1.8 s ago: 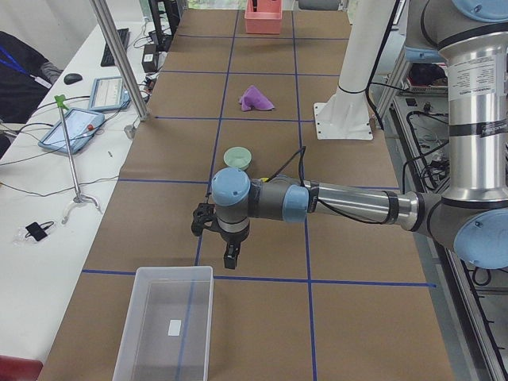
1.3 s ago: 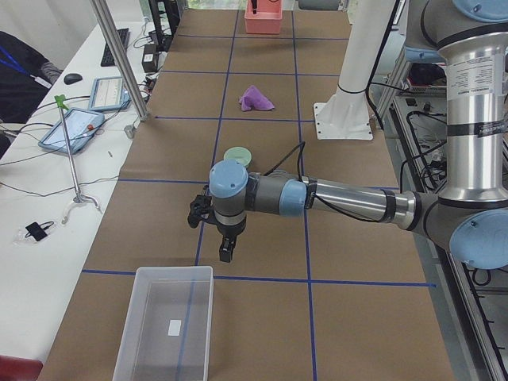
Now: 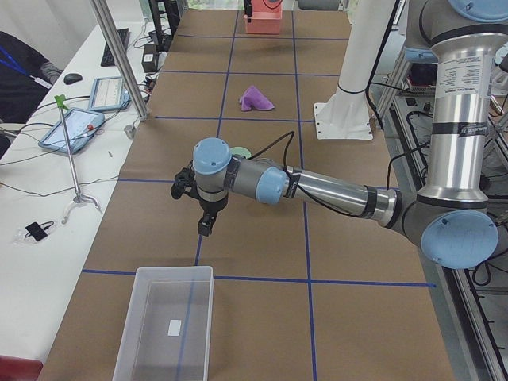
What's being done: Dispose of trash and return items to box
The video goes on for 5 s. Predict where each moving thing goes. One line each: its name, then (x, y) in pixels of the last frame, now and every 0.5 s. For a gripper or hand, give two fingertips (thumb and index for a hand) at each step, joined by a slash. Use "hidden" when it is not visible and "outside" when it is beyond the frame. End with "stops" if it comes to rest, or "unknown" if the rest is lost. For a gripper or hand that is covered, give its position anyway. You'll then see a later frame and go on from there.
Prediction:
yellow cup: hidden hidden (266, 190) (266, 190) (266, 190) (266, 189) (265, 180) (243, 195) (203, 231) (174, 261) (177, 273)
left gripper: (203, 236)/(206, 233) (224, 221)/(226, 218) (244, 206)/(246, 203) (253, 202)/(255, 199) (253, 201)/(256, 199) (253, 199)/(257, 197) (253, 189)/(257, 188) (227, 207)/(232, 205) (178, 247)/(184, 245) (142, 280)/(150, 277) (143, 291)/(152, 289)

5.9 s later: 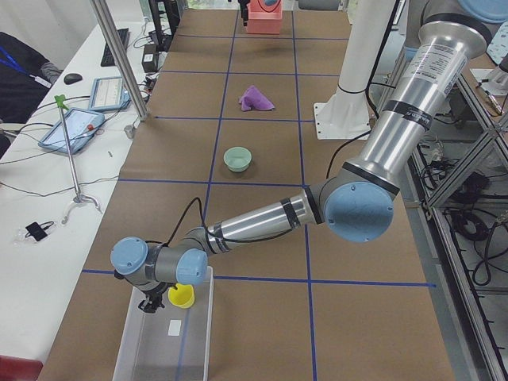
pale green bowl: (237, 159) (237, 159) (237, 159) (237, 159) (237, 159) (240, 157) (219, 185) (197, 216) (187, 254) (184, 294) (180, 334)
left gripper: (144, 311)/(155, 310) (160, 244)/(169, 244) (185, 189)/(193, 190) (222, 167)/(230, 169) (228, 173)/(235, 174) (231, 168)/(236, 168) (204, 201)/(209, 200) (174, 236)/(180, 236) (162, 278)/(168, 277) (158, 322)/(163, 321) (153, 367)/(159, 366)

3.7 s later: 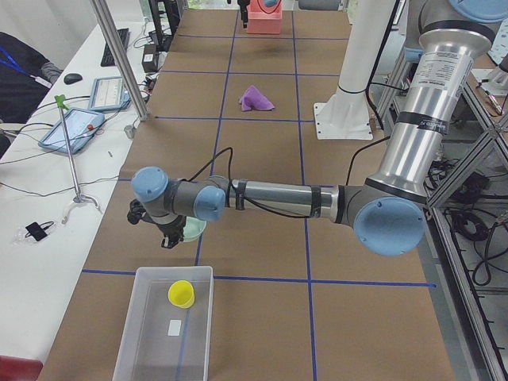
pale green bowl: (190, 226) (186, 267) (182, 307) (179, 340) stops
left gripper: (165, 248)/(171, 247) (161, 292)/(166, 291) (156, 336)/(162, 335) (151, 371)/(156, 370) (142, 365)/(149, 365) (133, 359)/(141, 359) (148, 337)/(155, 336) (177, 306)/(182, 304) (206, 275)/(208, 272) (214, 273)/(215, 270) (217, 276)/(217, 273)
right gripper: (244, 28)/(245, 28) (244, 28)/(245, 28) (244, 28)/(245, 28) (244, 29)/(245, 29) (244, 29)/(245, 29) (244, 29)/(245, 29) (244, 33)/(246, 33) (245, 41)/(246, 41) (245, 48)/(247, 48) (252, 66)/(254, 66) (258, 82)/(259, 82)

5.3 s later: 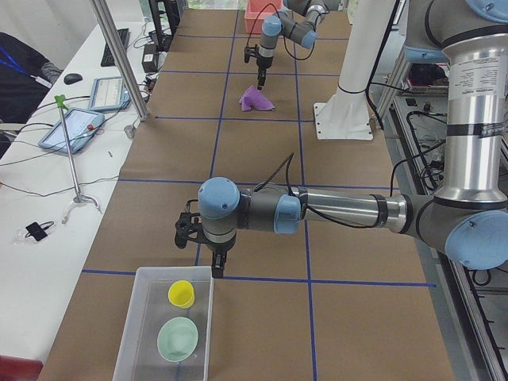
purple cloth: (256, 99) (254, 98) (253, 97) (252, 95) (244, 77) (239, 56) (245, 33) (251, 11) (256, 6) (259, 8) (262, 11)
left gripper: (217, 278)/(218, 275) (217, 281)/(218, 277) (216, 283)/(217, 280) (215, 286)/(216, 283) (224, 295)/(225, 291) (231, 300)/(232, 297) (229, 295)/(230, 292) (228, 290)/(228, 287) (227, 287)/(228, 284) stops
right gripper: (259, 90)/(260, 90) (256, 88)/(257, 88) (253, 87)/(254, 87) (250, 86)/(251, 86) (242, 67)/(243, 67) (235, 50)/(237, 50) outside outside outside outside outside

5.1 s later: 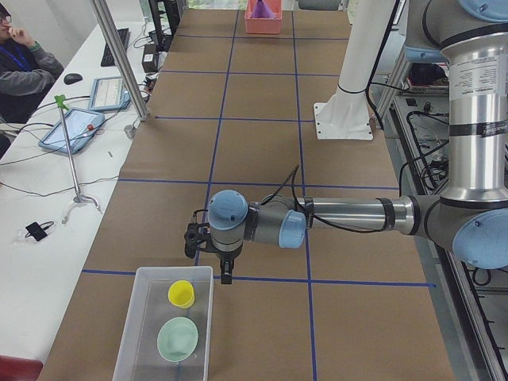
left gripper: (226, 284)/(227, 281) (227, 283)/(228, 280) (229, 285)/(230, 281) (230, 283)/(231, 280) (229, 276)/(230, 273) (229, 271)/(229, 268) stops
person's hand: (9, 31)/(3, 23) (6, 35)/(4, 29) (4, 38)/(2, 33) stops

